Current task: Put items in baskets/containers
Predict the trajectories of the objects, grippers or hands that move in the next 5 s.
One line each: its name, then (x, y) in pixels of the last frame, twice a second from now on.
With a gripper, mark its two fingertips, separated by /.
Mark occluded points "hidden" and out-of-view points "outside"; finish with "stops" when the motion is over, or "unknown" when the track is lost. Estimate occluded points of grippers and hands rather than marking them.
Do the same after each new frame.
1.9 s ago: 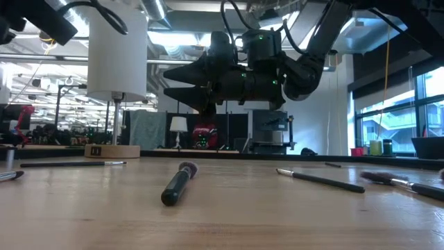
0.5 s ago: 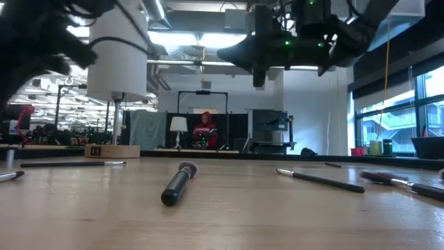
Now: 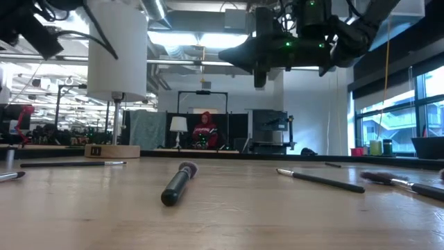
thin black makeup brush: (321, 181) (321, 181) (321, 181) (321, 181) (321, 181) (321, 181) (321, 181) (323, 180) (326, 177) (298, 174) (298, 175)
wide fan makeup brush: (409, 186) (409, 186) (409, 186) (409, 186) (409, 186) (409, 186) (409, 186) (415, 185) (436, 181) (432, 182) (432, 182)
robot's left gripper: outside outside (81, 45)/(81, 44) (168, 105)/(176, 102) (171, 126)/(180, 126) (161, 93)/(168, 92) (148, 96)/(154, 95) (144, 99)/(150, 98) (144, 99)/(150, 98) (145, 74)/(151, 72) (144, 70)/(150, 70)
robot's right gripper: (218, 56)/(218, 56) (218, 56)/(218, 56) (252, 65)/(252, 65) (354, 83)/(354, 83) (338, 96)/(344, 100) (305, 171)/(312, 174) (284, 160)/(292, 163) (312, 197)/(315, 195) (303, 194)/(303, 194) (237, 86)/(237, 86) (283, 134)/(282, 135)

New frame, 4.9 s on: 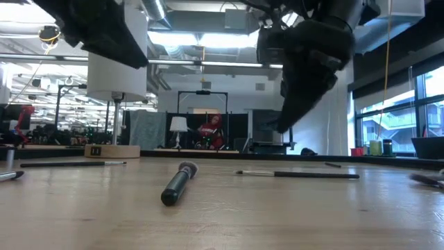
thin black makeup brush: (298, 175) (297, 175) (293, 164) (275, 107) (262, 61) (268, 62) (272, 62) (272, 62) hidden hidden hidden
robot's left gripper: (142, 65)/(147, 64) (148, 94)/(154, 96) (144, 100)/(149, 102) (144, 102)/(149, 103) (185, 57)/(195, 52) (224, 43)/(240, 30) (250, 29)/(262, 11) (255, 22)/(257, 20) (189, 36)/(189, 35) outside outside
robot's right gripper: (281, 132)/(280, 133) (292, 177)/(289, 175) (303, 207)/(302, 207) (275, 136)/(274, 136) (247, 44)/(247, 45) (258, 38)/(258, 40) (265, 48)/(264, 50) (265, 49)/(264, 51) (268, 83)/(268, 88) (269, 88)/(270, 93) (270, 89)/(271, 94)

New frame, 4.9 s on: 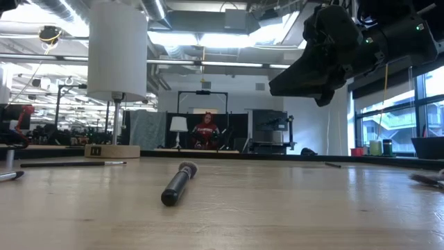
fine-tipped black makeup brush: (73, 164) (73, 164) (73, 164) (73, 164) (73, 164) (73, 164) (73, 164) (73, 164) (71, 146) (69, 116) (67, 87)
robot's left gripper: outside outside outside outside outside (103, 101)/(106, 105) (126, 137)/(127, 141) (118, 146)/(121, 146) (99, 164)/(101, 165) (96, 162)/(96, 162) (95, 89)/(96, 88)
robot's right gripper: (270, 88)/(271, 94) (272, 95)/(273, 100) (272, 95)/(273, 100) (272, 95)/(273, 100) (272, 95)/(273, 100) (275, 99)/(276, 104) (281, 108)/(281, 113) (283, 109)/(282, 114) (278, 104)/(277, 110) (279, 105)/(279, 111) (281, 108)/(280, 114)

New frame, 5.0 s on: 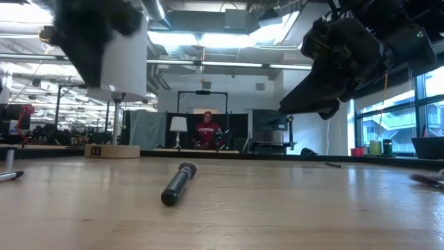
slim black makeup brush: (333, 165) (333, 165) (333, 165) (333, 165) (333, 165) (333, 165) (333, 165) (333, 165) (336, 165) (340, 165) (310, 134)
robot's left gripper: (95, 89)/(96, 88) outside/(0, 7) outside outside outside outside (2, 16)/outside (127, 57)/(135, 56) (130, 93)/(137, 95) (129, 92)/(136, 95) (148, 88)/(155, 89)
robot's right gripper: (281, 108)/(280, 114) (282, 110)/(281, 115) (283, 116)/(283, 121) (279, 117)/(281, 122) (278, 116)/(280, 121) (278, 116)/(280, 121) (307, 130)/(311, 131) (323, 143)/(330, 143) (330, 169)/(337, 169) (340, 179)/(341, 178) (306, 150)/(306, 150)

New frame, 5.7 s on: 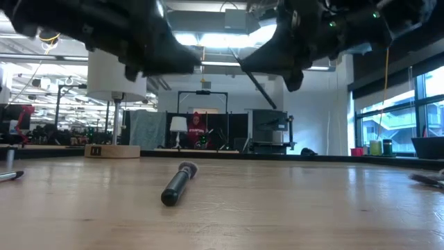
slim black makeup brush: (251, 76) (223, 75) (213, 76) (207, 78) (138, 65) hidden hidden hidden hidden hidden hidden
robot's left gripper: (192, 69)/(198, 63) (194, 41)/(195, 29) (202, 38)/(203, 27) (202, 35)/(203, 34) (162, 61)/(162, 60) outside outside outside outside outside outside
robot's right gripper: (241, 68)/(241, 69) (218, 62)/(218, 63) (200, 47)/(200, 48) (200, 53)/(201, 55) (208, 104)/(212, 111) (212, 116)/(217, 123) stops

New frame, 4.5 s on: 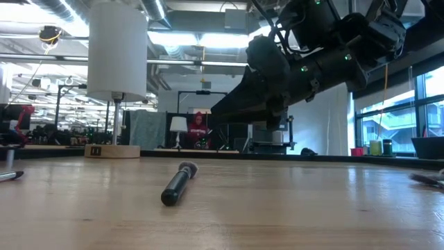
robot's left gripper: outside outside outside outside outside outside outside outside outside outside (150, 94)/(164, 89)
robot's right gripper: (212, 114)/(216, 122) (212, 115)/(216, 123) (212, 115)/(216, 123) (212, 115)/(216, 123) (212, 115)/(216, 123) (212, 115)/(216, 123) (214, 120)/(218, 127) (215, 123)/(219, 130) (215, 123)/(219, 131) (220, 123)/(224, 130) (311, 117)/(316, 118)

